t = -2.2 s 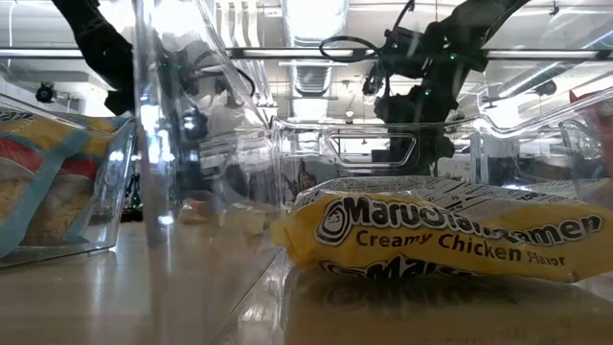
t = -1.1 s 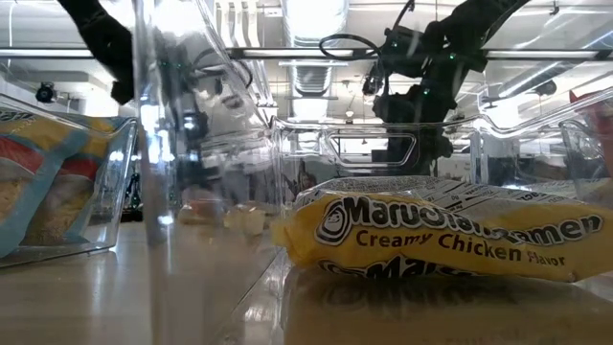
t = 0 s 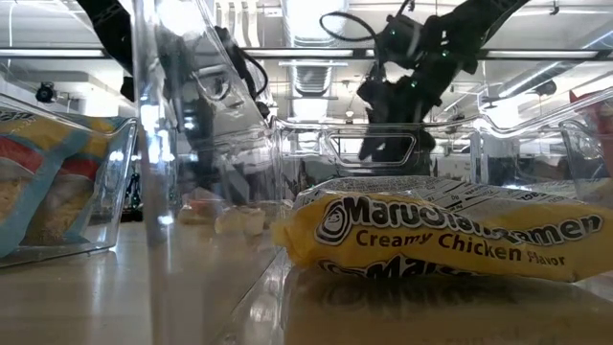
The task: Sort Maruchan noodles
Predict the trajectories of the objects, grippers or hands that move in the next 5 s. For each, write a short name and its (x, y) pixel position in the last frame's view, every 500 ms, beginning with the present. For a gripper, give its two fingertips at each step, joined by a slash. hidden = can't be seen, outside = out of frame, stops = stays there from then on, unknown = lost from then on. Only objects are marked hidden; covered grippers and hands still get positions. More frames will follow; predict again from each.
yellow Maruchan ramen packet: (268, 217) (268, 217) (268, 217) (268, 217) (268, 217) (268, 217) (270, 215) (275, 211) (280, 207) stops
left gripper: (196, 190)/(228, 187) (210, 147)/(250, 139) (206, 142)/(239, 129) (216, 206)/(241, 206) (209, 220)/(235, 222) (215, 210)/(242, 209) (219, 205)/(248, 202) (219, 208)/(251, 205) (220, 211)/(254, 208) stops
right gripper: (359, 158)/(372, 171) (324, 109)/(335, 127) (311, 89)/(323, 109) (308, 129)/(330, 149) (299, 172)/(330, 187) (299, 174)/(330, 188) (299, 175)/(330, 190) (299, 177)/(330, 192) (300, 179)/(330, 194) (298, 182)/(327, 196) (295, 184)/(321, 199)

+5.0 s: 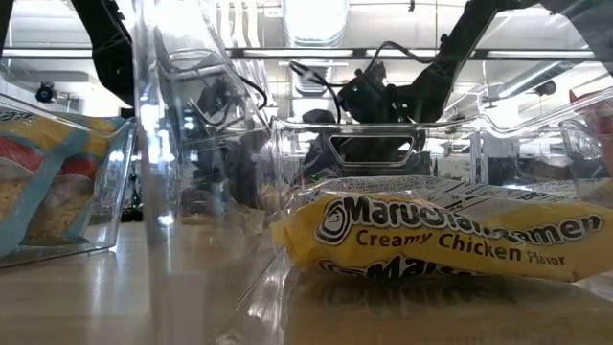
yellow Maruchan ramen packet: (284, 204) (288, 196) (290, 193) (290, 193) (290, 186) (289, 136) (319, 68) (355, 71) (368, 128) (374, 159) (374, 164)
yellow Maruchan ramen packet: (445, 230) (445, 230) (445, 230) (445, 230) (445, 230) (445, 230) (445, 230) (443, 230) (438, 229) (434, 229) (433, 230)
left gripper: (220, 213)/(255, 209) (220, 213)/(255, 209) (220, 213)/(255, 209) (220, 209)/(257, 205) (217, 182)/(242, 168) (205, 160)/(222, 145) (198, 154)/(213, 140) stops
right gripper: (295, 184)/(321, 199) (295, 174)/(311, 192) (292, 172)/(308, 188) (292, 172)/(308, 188) (291, 170)/(307, 182) (309, 116)/(321, 131) (342, 41)/(352, 62) (368, 36)/(381, 53) (380, 92)/(397, 93) (389, 119)/(409, 113) (390, 113)/(422, 105)

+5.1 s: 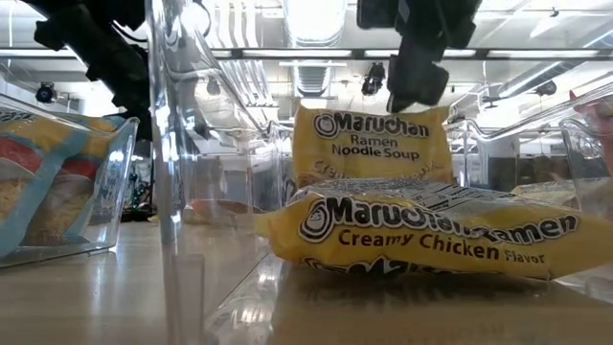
red Maruchan ramen packet: (213, 209) (213, 209) (213, 209) (218, 209) (228, 209) (239, 208) (247, 208) (263, 207) (294, 209) (302, 209) hidden
left gripper: (195, 158)/(209, 142) (199, 158)/(215, 143) (218, 173)/(235, 160) (232, 193)/(247, 185) (236, 201)/(250, 196) (238, 200)/(251, 195) (242, 200)/(255, 195) (256, 204)/(275, 199) (286, 200)/(308, 195) (302, 195)/(326, 190) (302, 199)/(326, 194)
right gripper: (390, 112)/(423, 103) (368, 118)/(390, 106) (352, 137)/(377, 136) (360, 159)/(385, 159) (369, 170)/(394, 170) (375, 175)/(401, 175) (379, 178)/(404, 178) (380, 179)/(406, 179) (376, 179)/(402, 179) (369, 181)/(396, 181) (378, 188)/(407, 190)

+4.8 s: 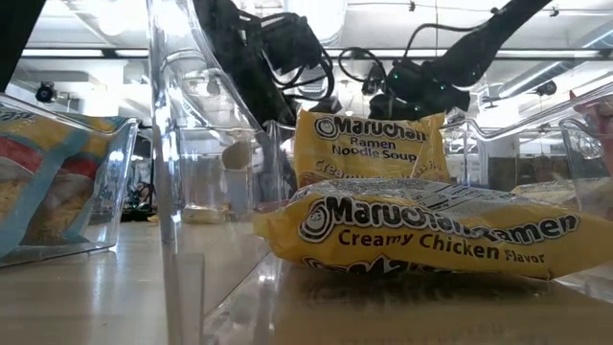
left gripper: (302, 197)/(326, 192) (302, 203)/(326, 199) (303, 206)/(327, 202) (304, 208)/(327, 205) (305, 209)/(328, 206) (305, 209)/(328, 206) (305, 209)/(328, 206) (304, 209)/(327, 206) (303, 209)/(326, 206) (297, 205)/(320, 202) (271, 187)/(294, 180)
right gripper: (378, 187)/(407, 190) (378, 190)/(407, 192) (374, 197)/(403, 200) (370, 205)/(398, 207) (359, 201)/(388, 206) (350, 199)/(378, 204) (347, 199)/(375, 204) (346, 201)/(370, 205) (345, 202)/(364, 206) (346, 202)/(360, 206) (353, 195)/(367, 199)

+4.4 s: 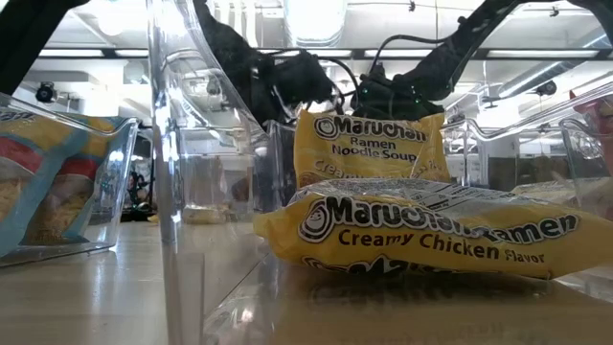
red Maruchan ramen packet: hidden hidden hidden hidden (402, 94) (498, 11) (609, 11) hidden hidden hidden hidden
left gripper: (302, 209)/(326, 206) (276, 191)/(299, 184) (251, 172)/(273, 163) (239, 178)/(255, 169) (233, 190)/(251, 180) (236, 192)/(252, 184) (241, 189)/(255, 180) (241, 189)/(255, 180) (244, 188)/(257, 179) (275, 176)/(301, 158) (313, 142)/(353, 120)
right gripper: (345, 203)/(359, 207) (352, 196)/(365, 200) (359, 190)/(372, 194) (374, 161)/(386, 165) (418, 75)/(431, 84) outside outside outside outside outside (556, 77)/(577, 63)

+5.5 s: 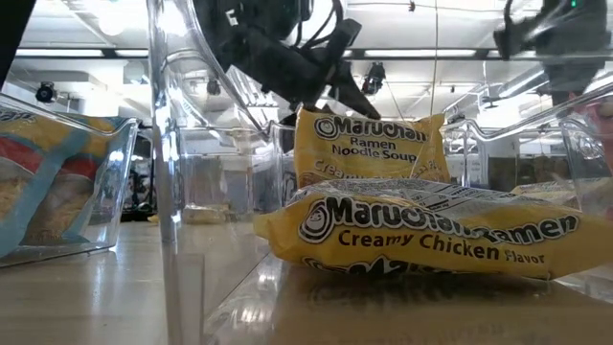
left gripper: (345, 139)/(382, 120) (374, 149)/(417, 129) (386, 161)/(425, 143) (398, 173)/(432, 157) (407, 182)/(439, 168) (407, 182)/(439, 168) (402, 184)/(433, 171) (389, 191)/(421, 181) (377, 199)/(409, 190) (372, 203)/(405, 196) (380, 203)/(413, 196)
right gripper: (557, 125)/(579, 120) (556, 177)/(584, 177) (546, 186)/(574, 186) (536, 194)/(564, 194) (525, 201)/(552, 201) (500, 201)/(525, 201) (455, 201)/(477, 201) (467, 202)/(489, 202) (479, 203)/(501, 203) (487, 204)/(508, 204) (487, 205)/(508, 205)

